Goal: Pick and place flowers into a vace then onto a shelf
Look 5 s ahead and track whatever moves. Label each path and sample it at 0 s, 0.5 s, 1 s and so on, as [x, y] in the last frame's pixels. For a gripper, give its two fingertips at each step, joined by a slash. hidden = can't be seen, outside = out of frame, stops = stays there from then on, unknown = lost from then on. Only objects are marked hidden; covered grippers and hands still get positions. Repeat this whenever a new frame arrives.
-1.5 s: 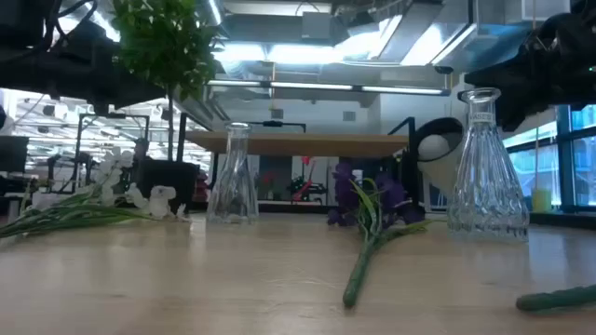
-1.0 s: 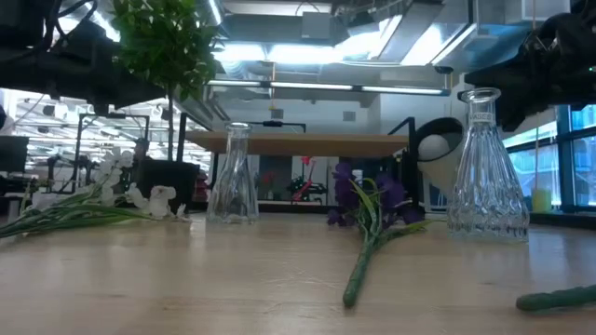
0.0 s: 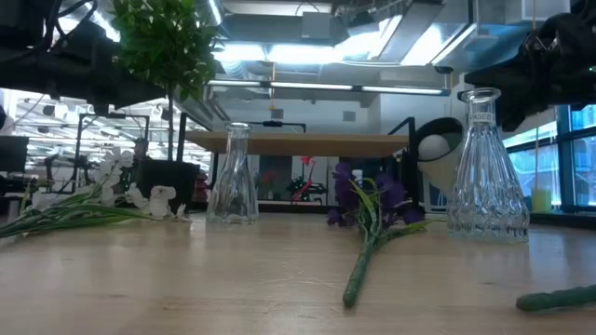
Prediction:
robot's left gripper: [166, 95]/[166, 95] [166, 95]/[166, 95] [166, 95]/[166, 95] [166, 94]/[166, 94] [167, 93]/[167, 92] [168, 64]/[166, 51] outside [146, 75]/[153, 66] [28, 137]/[62, 139] outside/[30, 201] outside/[23, 240]

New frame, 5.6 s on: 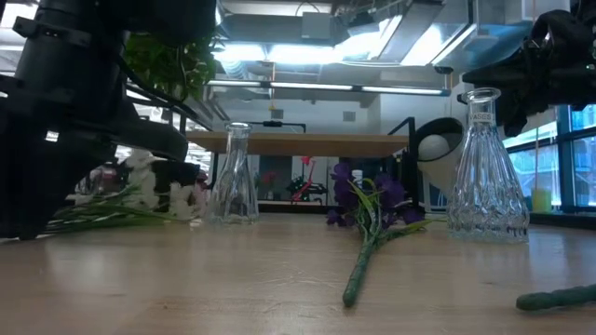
white flower sprig: [110, 199] [107, 167] hidden hidden [237, 19] [241, 23] [248, 29] [256, 36] [262, 48] [268, 59] [274, 67]
robot's left gripper: [17, 244]/[23, 245] [5, 179]/[7, 179] [99, 59]/[100, 59] outside [231, 20]/[232, 20] [249, 43]/[250, 43] [255, 67]/[256, 67] [253, 77]/[254, 77] [252, 86]/[252, 85] [252, 107]/[253, 106] [251, 116]/[253, 115]

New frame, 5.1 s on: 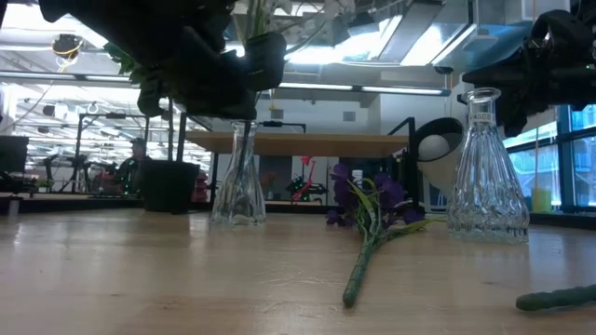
white flower sprig: [276, 69] [280, 78] stops
robot's left gripper: [251, 116]/[254, 115] [248, 116]/[256, 115] [244, 116]/[259, 114] [234, 112]/[253, 108] [124, 84]/[143, 56] outside outside outside outside outside outside

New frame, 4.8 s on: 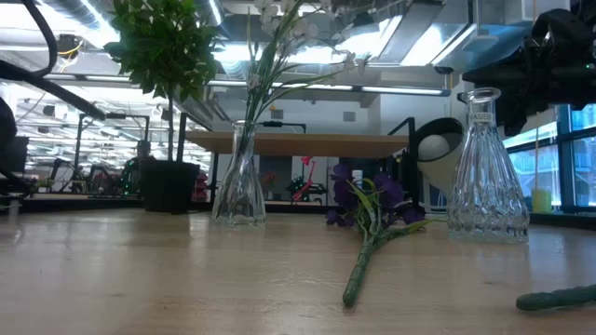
white flower sprig: hidden [33, 207] [46, 209] [93, 177] [126, 49] [193, 13] [219, 17] [232, 23] [219, 17] hidden [213, 6]
robot's left gripper: outside outside outside outside [153, 31]/[153, 31] outside [226, 21]/[226, 21] [233, 36]/[234, 36] [225, 8]/[225, 7] outside outside

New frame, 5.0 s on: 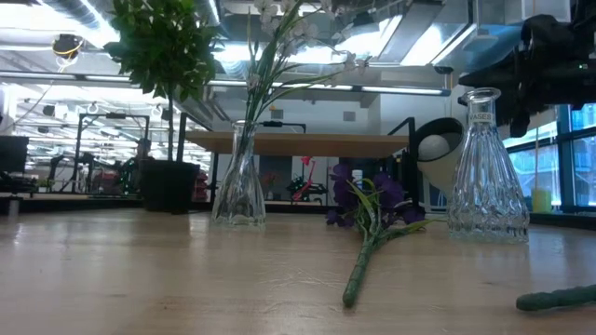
white flower sprig: [213, 6] [218, 16] [224, 26] [233, 39] [238, 59] [240, 72] [239, 75] [235, 77] [231, 78] stops
robot's left gripper: outside outside [225, 24]/[225, 24] [237, 56]/[237, 56] [241, 87]/[241, 87] [242, 116]/[242, 116] [242, 113]/[243, 112] [240, 103]/[244, 99] [222, 96]/[223, 91] [210, 112]/[206, 100] [216, 136]/[220, 126]

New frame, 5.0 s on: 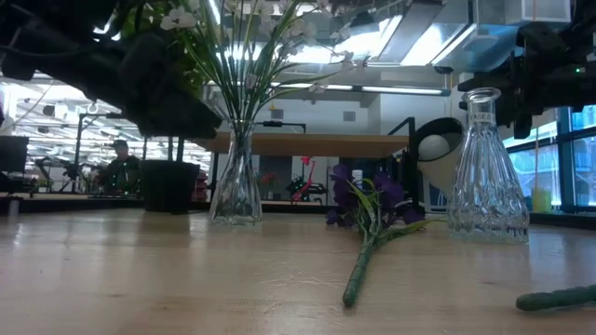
white flower sprig: [277, 82] [277, 83] [277, 83] [277, 85] [273, 73] [268, 44] [264, 23] [272, 22] [279, 33] [281, 44] [282, 49]
white flower sprig: [228, 79] [228, 79] [227, 80] [228, 80] [237, 68] [247, 41] [255, 21] [260, 21] [262, 32] [264, 42] [264, 47]
small clear glass vase: [237, 177] [238, 177] [240, 177] [241, 177] [250, 156] [264, 107] [265, 65] [263, 71] [265, 92] [267, 103] [266, 107]
robot's left gripper: [216, 136]/[220, 126] [232, 141]/[239, 132] [244, 149]/[252, 140] [251, 152]/[259, 146] [257, 146]/[262, 142] [263, 86]/[268, 78] [272, 37]/[278, 31] [266, 49]/[272, 45] [275, 76]/[282, 73] [273, 88]/[281, 85] [268, 91]/[279, 89]

